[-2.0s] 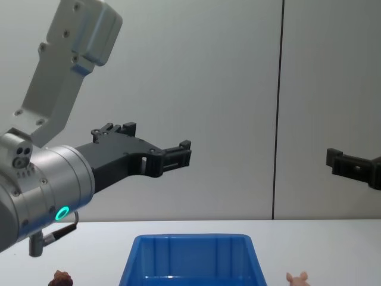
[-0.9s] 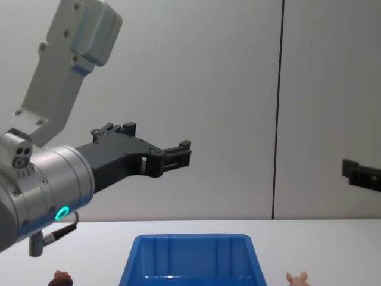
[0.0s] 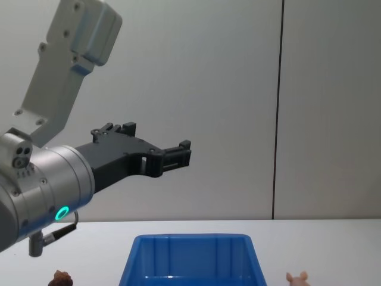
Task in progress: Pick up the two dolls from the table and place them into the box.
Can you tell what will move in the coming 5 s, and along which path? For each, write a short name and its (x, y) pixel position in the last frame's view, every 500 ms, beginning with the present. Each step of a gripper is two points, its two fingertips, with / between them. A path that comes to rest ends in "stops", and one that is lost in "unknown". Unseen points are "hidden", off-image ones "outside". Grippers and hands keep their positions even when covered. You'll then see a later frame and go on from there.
blue toy duck: hidden hidden hidden hidden hidden hidden (348, 242) (280, 243) hidden hidden hidden
right gripper: outside outside outside outside outside outside (349, 252)/(362, 241) (281, 253)/(293, 240) (234, 260)/(255, 237) (228, 257)/(262, 223) (263, 255)/(299, 228)

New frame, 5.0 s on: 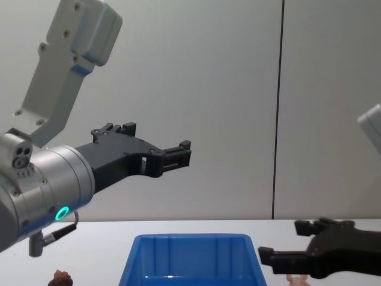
pink toy pig: (298, 282) (298, 282) (298, 282) (297, 282) (292, 280) (298, 257) (286, 205) (261, 198) hidden hidden hidden
right gripper: (263, 255)/(299, 228) (286, 285)/(323, 261) (289, 285)/(329, 280) (291, 285)/(326, 285) (301, 285)/(318, 283) (300, 271)/(317, 259) (285, 214)/(304, 205) (256, 214)/(276, 203) (230, 242)/(257, 226) (222, 254)/(257, 233) (253, 238)/(292, 216)

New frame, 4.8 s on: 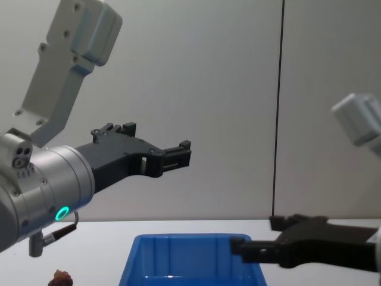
brown toy lion: (61, 281) (61, 281) (61, 281) (61, 281) (61, 281) (61, 281) (61, 281) (65, 280) (71, 268) (111, 211) (187, 265)
left gripper: (130, 127)/(186, 145) (130, 127)/(186, 145) (117, 133)/(173, 151) (75, 160)/(133, 177) (37, 219)/(99, 232) outside outside outside (55, 285)/(77, 285) (95, 228)/(115, 234) (137, 185)/(171, 195)
right gripper: (235, 245)/(274, 223) (280, 226)/(318, 207) (298, 217)/(337, 200) (305, 214)/(344, 198) (307, 213)/(346, 197) stops

